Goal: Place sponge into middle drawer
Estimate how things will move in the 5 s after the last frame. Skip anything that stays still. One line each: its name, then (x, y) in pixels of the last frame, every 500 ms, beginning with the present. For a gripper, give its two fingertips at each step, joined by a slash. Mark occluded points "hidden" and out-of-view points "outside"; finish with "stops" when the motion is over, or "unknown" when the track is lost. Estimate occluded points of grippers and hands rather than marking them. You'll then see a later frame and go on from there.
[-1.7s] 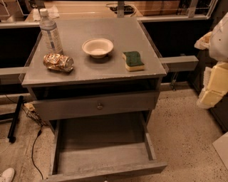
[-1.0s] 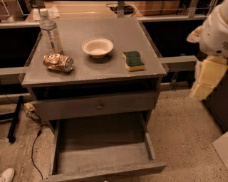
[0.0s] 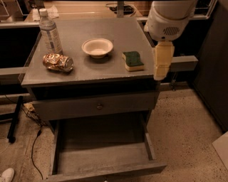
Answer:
robot gripper: (159, 78)/(146, 29) (154, 75)/(141, 29) (152, 72)/(140, 29) (151, 69)/(141, 28) (150, 66)/(139, 26) (148, 62)/(137, 23) (145, 62)/(133, 25) (145, 64)/(129, 30) (147, 65)/(128, 34) (146, 66)/(127, 36) (146, 68)/(129, 38)

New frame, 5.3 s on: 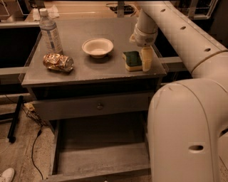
green and yellow sponge: (134, 61) (134, 61) (133, 60) (132, 59) (131, 58) (133, 57) (137, 54) (139, 55) (140, 66) (141, 76) (140, 84)
robot gripper: (146, 70)/(131, 41) (141, 68)/(126, 39) (138, 68)/(125, 42) (136, 66)/(126, 46) (134, 65)/(127, 48) (135, 64)/(128, 47) (140, 62)/(132, 44) (142, 65)/(134, 44) (143, 76)/(135, 53) (144, 88)/(136, 62) (143, 96)/(135, 69)

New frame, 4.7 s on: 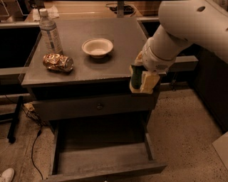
green and yellow sponge: (141, 79) (139, 86) (135, 96) (130, 109) (125, 118) (120, 125) (117, 128) (114, 132) (111, 136) (109, 140) (107, 145)
robot gripper: (145, 91)/(136, 65) (143, 98)/(135, 72) (138, 108)/(131, 83) (132, 120)/(126, 96) (127, 128)/(122, 106) (121, 134)/(118, 113) (117, 137)/(115, 116) (114, 141)/(112, 121) (111, 145)/(110, 126) (108, 149)/(108, 130) (106, 153)/(107, 135)

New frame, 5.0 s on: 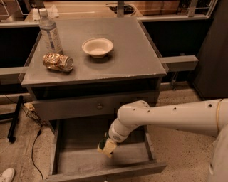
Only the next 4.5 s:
green and yellow sponge: (107, 145) (105, 150) (104, 152) (102, 152) (101, 153) (101, 154) (101, 156) stops
robot gripper: (106, 153)/(107, 135) (104, 158)/(105, 140) (103, 159)/(104, 142) (100, 158)/(103, 143) (99, 158)/(102, 145) (98, 160)/(102, 146) (98, 161)/(102, 148) (98, 161)/(102, 148) (98, 162)/(102, 147) (98, 163)/(102, 146)

